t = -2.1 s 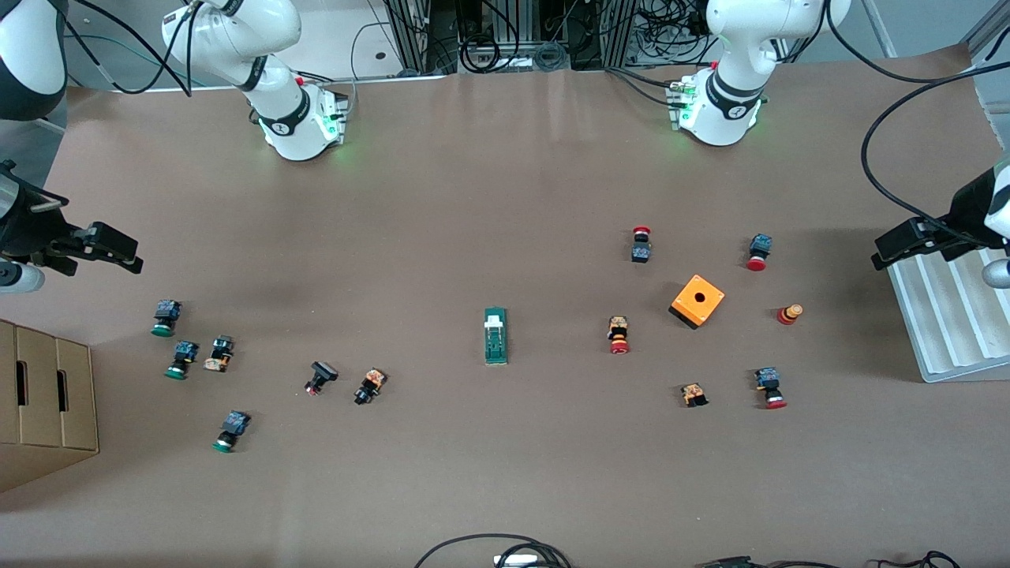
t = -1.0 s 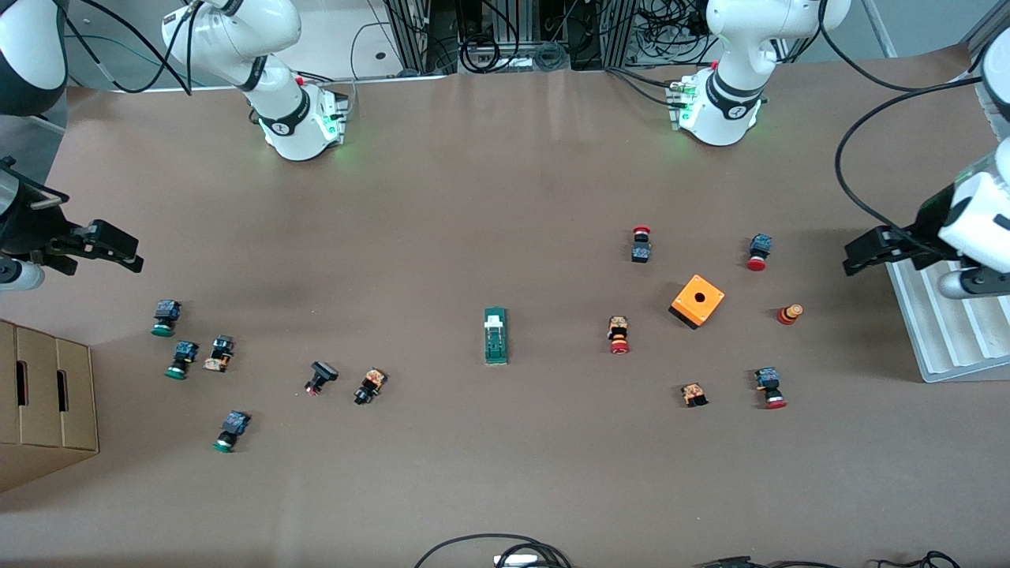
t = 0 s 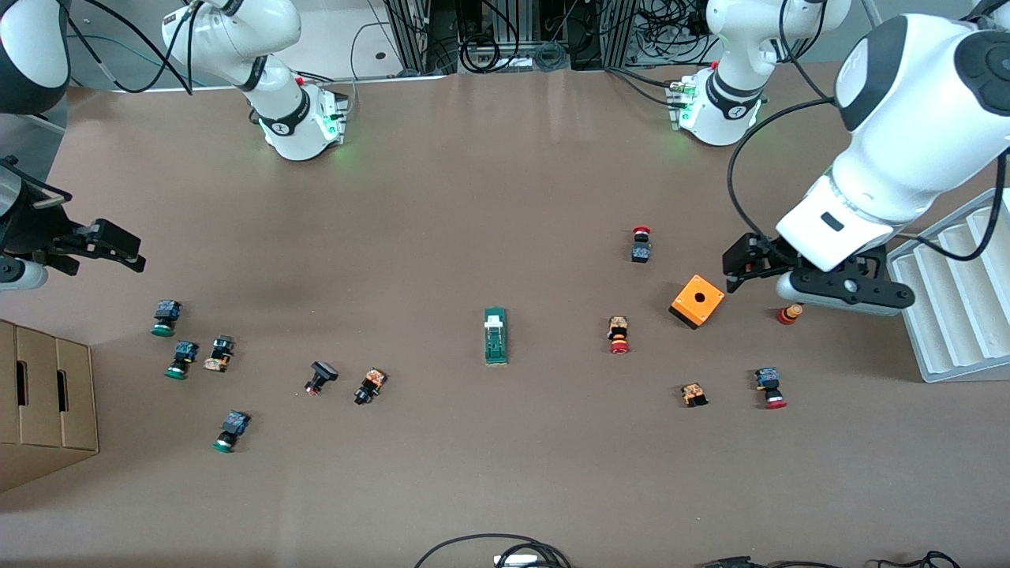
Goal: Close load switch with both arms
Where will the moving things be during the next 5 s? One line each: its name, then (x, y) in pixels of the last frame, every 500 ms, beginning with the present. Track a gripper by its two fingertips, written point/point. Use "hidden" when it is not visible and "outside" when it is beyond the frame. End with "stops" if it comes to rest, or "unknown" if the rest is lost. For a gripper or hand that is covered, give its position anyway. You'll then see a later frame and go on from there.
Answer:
robot's left gripper: (736, 287)/(801, 296) (703, 301)/(769, 309) (609, 287)/(672, 288) (551, 289)/(610, 285) (497, 294)/(548, 283) (480, 299)/(529, 286) (464, 308)/(511, 298) (455, 302)/(500, 295) (458, 299)/(502, 291) (467, 304)/(509, 297) (467, 303)/(508, 299)
robot's right gripper: (80, 270)/(140, 267) (80, 270)/(141, 267) (80, 270)/(141, 267) (80, 270)/(141, 267) (80, 270)/(141, 267) (80, 270)/(141, 267) (80, 270)/(141, 267) (81, 270)/(142, 267) (81, 271)/(141, 268) (122, 266)/(181, 260) (182, 284)/(236, 275)

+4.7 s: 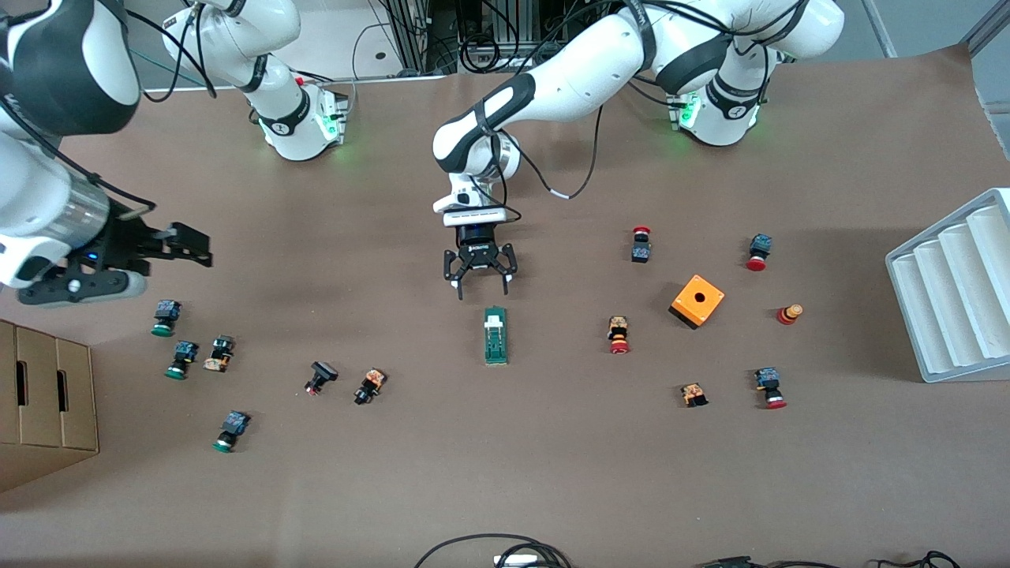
robot's left gripper: (464, 303)/(506, 298) (469, 304)/(510, 299) (474, 306)/(514, 301) (475, 308)/(515, 302) (478, 310)/(516, 304) (479, 310)/(517, 304) (481, 311)/(515, 306) (486, 315)/(514, 310) stops
robot's right gripper: (155, 271)/(211, 262) (210, 290)/(263, 283) (250, 277)/(300, 284) (309, 280)/(355, 298) (387, 290)/(424, 317) (438, 299)/(466, 332) (469, 306)/(489, 339) (484, 303)/(499, 336) (488, 299)/(500, 330) (495, 299)/(505, 328) (496, 307)/(504, 330)

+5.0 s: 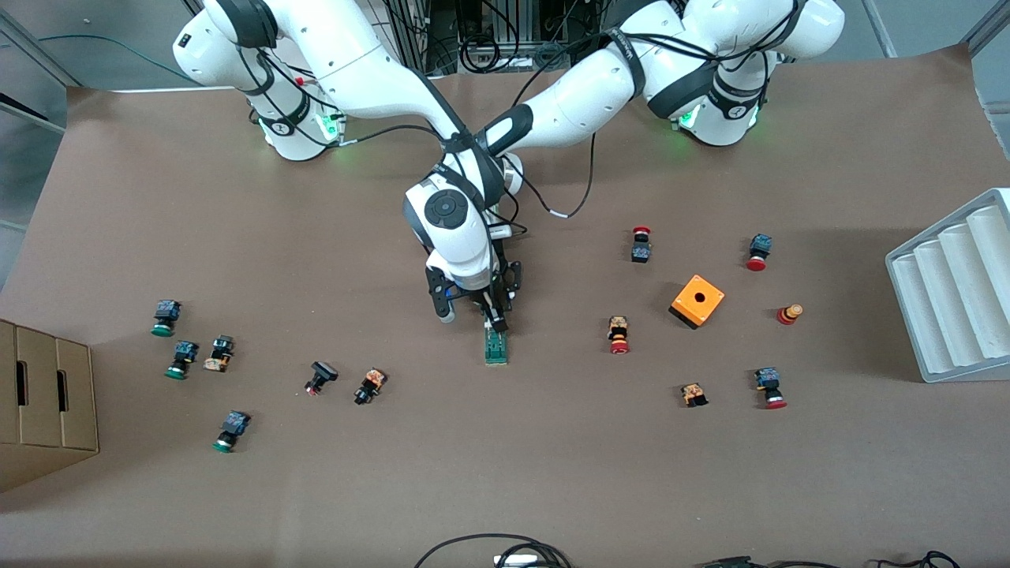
robot's right gripper: (495, 306)/(504, 330) (497, 310)/(504, 329) (495, 315)/(501, 333) (496, 316)/(502, 332) (495, 317)/(501, 331) (496, 318)/(500, 332) (493, 327)/(496, 337) stops

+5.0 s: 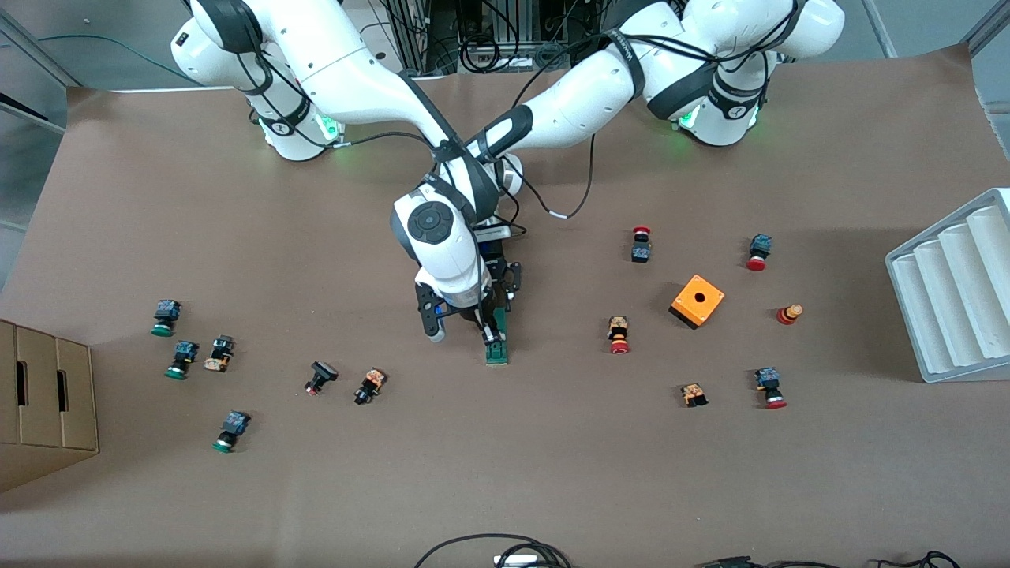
white lever of green load switch: (494, 336) (494, 341) (494, 350) (494, 355) stops
robot's left gripper: (487, 319)/(510, 314) (487, 319)/(510, 315) (487, 319)/(510, 315) (487, 319)/(510, 315) (487, 319)/(510, 315) (487, 319)/(510, 315) (483, 320)/(521, 312) (479, 320)/(518, 312) (462, 315)/(503, 308) (445, 299)/(489, 293) (434, 293)/(481, 287)
robot's right gripper: (495, 334)/(497, 340) (495, 338)/(497, 344) (495, 345)/(497, 351) (495, 351)/(497, 357) (494, 371)/(496, 380) (486, 369)/(492, 391) (409, 351)/(430, 392) (301, 324)/(334, 356) (197, 290)/(241, 299) (79, 273)/(133, 263) (55, 270)/(111, 257)

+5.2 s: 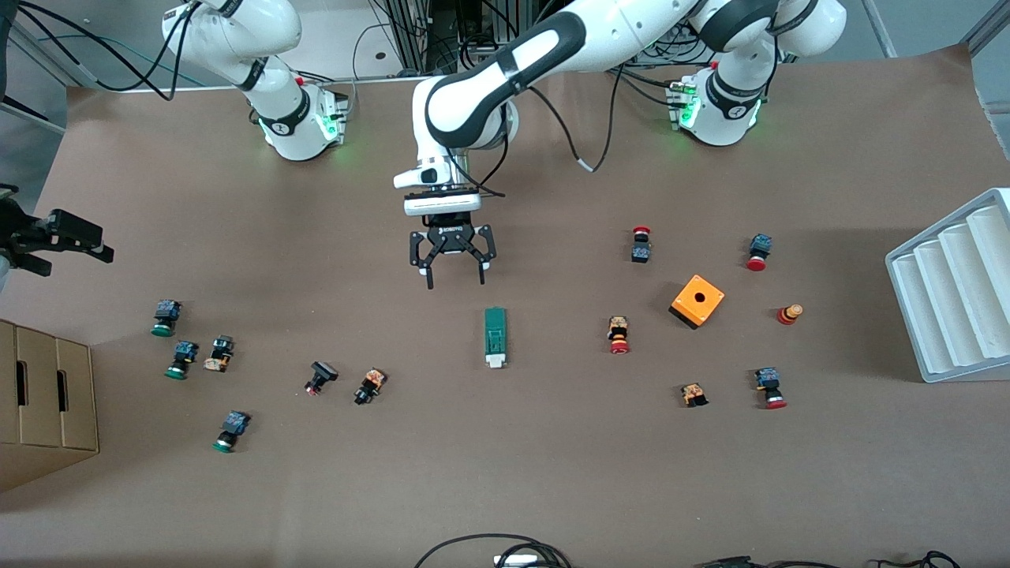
robot's left gripper: (434, 292)/(482, 287) (448, 286)/(499, 279) (453, 280)/(506, 275) (497, 276)/(561, 274) (545, 282)/(614, 285) (650, 286)/(726, 292) (783, 305)/(862, 313) (896, 266)/(970, 265) (908, 257)/(978, 255) (894, 250)/(961, 248) (890, 245)/(955, 243)

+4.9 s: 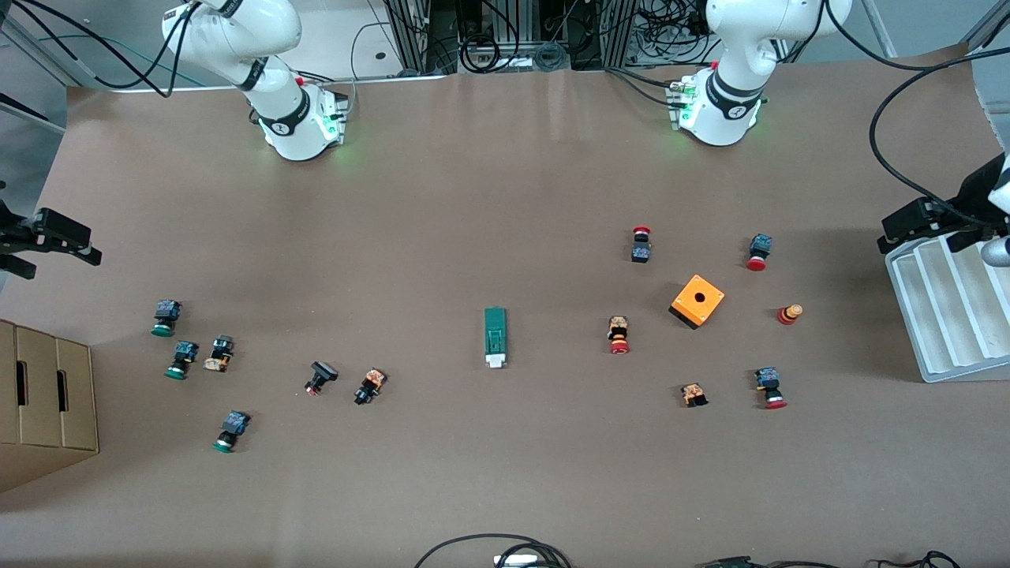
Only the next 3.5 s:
robot's left gripper: (890, 245)/(955, 243) (888, 246)/(953, 244) (884, 247)/(949, 246) (879, 251)/(945, 251) (887, 253)/(953, 251) (883, 259)/(949, 258) (902, 259)/(968, 256) (919, 258)/(990, 254)

